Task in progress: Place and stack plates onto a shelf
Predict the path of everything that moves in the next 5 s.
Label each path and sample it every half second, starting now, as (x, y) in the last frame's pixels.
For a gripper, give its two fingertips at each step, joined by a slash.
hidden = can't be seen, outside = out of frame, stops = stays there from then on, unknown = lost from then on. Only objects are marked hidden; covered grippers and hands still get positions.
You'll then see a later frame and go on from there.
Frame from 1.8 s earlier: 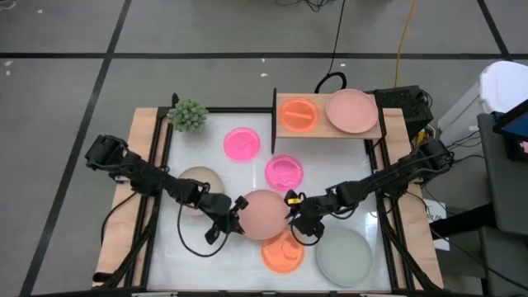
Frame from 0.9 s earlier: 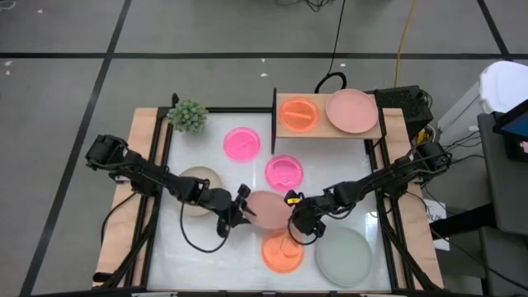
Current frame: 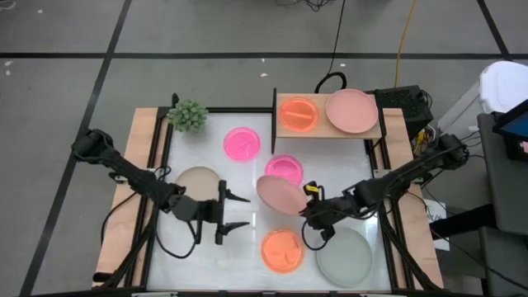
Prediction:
large pale pink plate: (281, 195) (293, 172) (307, 144) (332, 115) (349, 101) (354, 98) (353, 102) (353, 106) stops
robot's left gripper: (251, 203)/(249, 224) (246, 197)/(248, 217) (243, 197)/(245, 217) (241, 202)/(243, 221) (242, 204)/(244, 223) (242, 204)/(243, 223) (242, 204)/(243, 223) (242, 204)/(243, 223) (242, 204)/(243, 223) (242, 204)/(243, 223) (242, 210)/(242, 229)
robot's right gripper: (298, 213)/(298, 213) (307, 194)/(307, 194) (320, 166)/(320, 166) (339, 138)/(339, 138) (350, 123)/(351, 123) (353, 121)/(353, 121) (352, 126)/(352, 125) (352, 126)/(352, 126) (351, 129)/(352, 125) (353, 134)/(356, 128) (333, 155)/(335, 150)

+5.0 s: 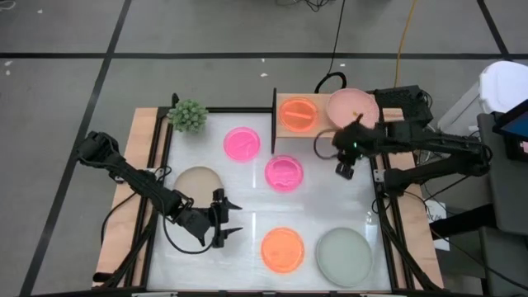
robot's left gripper: (242, 210)/(242, 229) (248, 223)/(243, 242) (260, 198)/(258, 209) (265, 185)/(262, 194) (267, 178)/(263, 186) (270, 174)/(266, 180) (269, 177)/(266, 181) (268, 176)/(266, 179) (268, 177)/(266, 179) (267, 179)/(267, 179) (269, 182)/(269, 182)
robot's right gripper: (333, 155)/(335, 150) (318, 183)/(319, 178) (321, 193)/(322, 187) (322, 195)/(322, 189) (322, 195)/(322, 189) (320, 193)/(320, 188) (319, 193)/(319, 187) (319, 193)/(319, 188) (319, 193)/(319, 188) (315, 191)/(315, 185) (314, 190)/(314, 184)

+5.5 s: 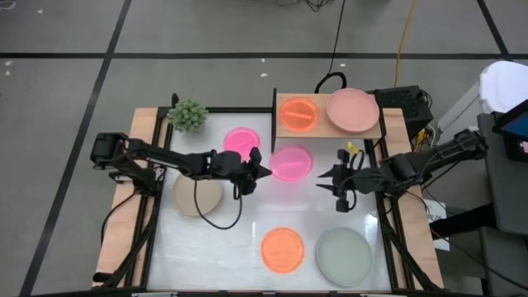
small translucent pink plate: (291, 163) (298, 144) (300, 131) (302, 118) (303, 108) stops
robot's left gripper: (271, 173)/(271, 173) (279, 156)/(279, 156) (285, 126)/(285, 126) (294, 120)/(294, 120) (292, 125)/(292, 125) (291, 123)/(291, 123) (291, 126)/(291, 127) (294, 121)/(293, 127) (277, 138)/(277, 145) (270, 180)/(270, 187) (272, 203)/(271, 210)
robot's right gripper: (316, 184)/(317, 178) (321, 194)/(321, 187) (323, 199)/(322, 192) (325, 200)/(324, 194) (326, 200)/(325, 193) (325, 200)/(324, 193) (325, 200)/(324, 193) (325, 200)/(324, 193) (325, 200)/(324, 194) (326, 214)/(325, 208) (345, 251)/(343, 245)

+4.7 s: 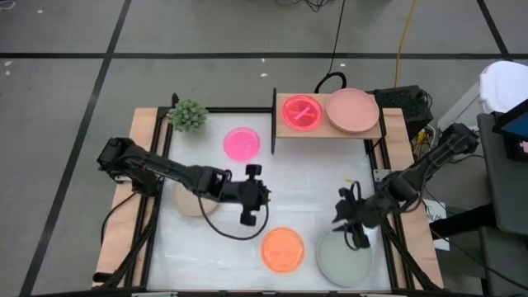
large grey-green plate: (344, 257) (344, 257) (344, 257) (344, 257) (344, 257) (345, 256) (344, 250) (340, 235) (336, 221) (333, 202) (334, 173)
robot's left gripper: (271, 192)/(270, 199) (273, 206)/(272, 213) (274, 206)/(274, 213) (274, 206)/(274, 213) (274, 205)/(274, 213) (274, 205)/(274, 213) (274, 205)/(274, 213) (274, 205)/(274, 213) (273, 209)/(272, 217) (268, 210)/(268, 218) (266, 213)/(265, 220)
robot's right gripper: (333, 230)/(331, 224) (351, 268)/(350, 261) (361, 287)/(359, 280) (363, 290)/(360, 284) (361, 288)/(357, 279) (360, 285)/(360, 284) (357, 283)/(357, 283) (350, 269)/(350, 269) (345, 251)/(345, 251) (337, 228)/(337, 228) (336, 200)/(336, 200)

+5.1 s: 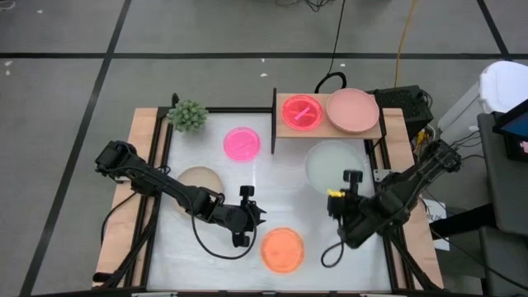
large grey-green plate: (334, 167) (345, 128) (356, 107) (361, 92) (359, 91) (357, 98) (355, 104) (354, 108) stops
robot's left gripper: (266, 213)/(265, 220) (266, 213)/(265, 220) (266, 213)/(265, 220) (266, 213)/(265, 220) (266, 213)/(265, 220) (266, 213)/(265, 220) (266, 213)/(265, 220) (266, 213)/(265, 220) (266, 213)/(265, 220) (263, 209)/(263, 217) (254, 196)/(253, 203)
robot's right gripper: (334, 195)/(334, 195) (341, 155)/(341, 155) (349, 130)/(349, 130) (350, 113)/(350, 113) (351, 110)/(351, 110) (346, 116)/(346, 116) (345, 121)/(345, 121) (344, 125)/(344, 124) (343, 123)/(345, 119) (337, 135)/(339, 131) (318, 163)/(319, 158)

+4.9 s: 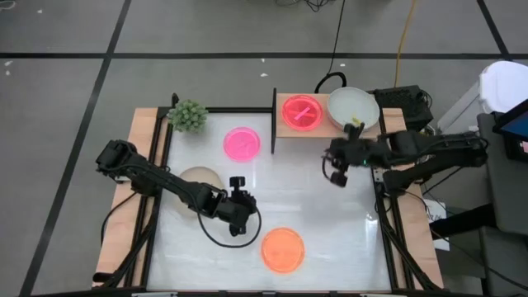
small translucent pink plate: (242, 144) (242, 144) (242, 144) (242, 144) (242, 144) (242, 144) (242, 143) (242, 143) (242, 142) (243, 138) (246, 127)
robot's left gripper: (254, 199)/(254, 206) (251, 179)/(250, 185) (247, 160)/(247, 166) (240, 161)/(240, 167) (238, 157)/(238, 163) (238, 155)/(238, 161) (238, 155)/(238, 160) (237, 154)/(237, 159) (237, 154)/(237, 158) (236, 155)/(236, 155) (241, 145)/(241, 145)
robot's right gripper: (322, 156)/(323, 151) (313, 175)/(314, 171) (311, 182)/(312, 178) (311, 184)/(311, 179) stops

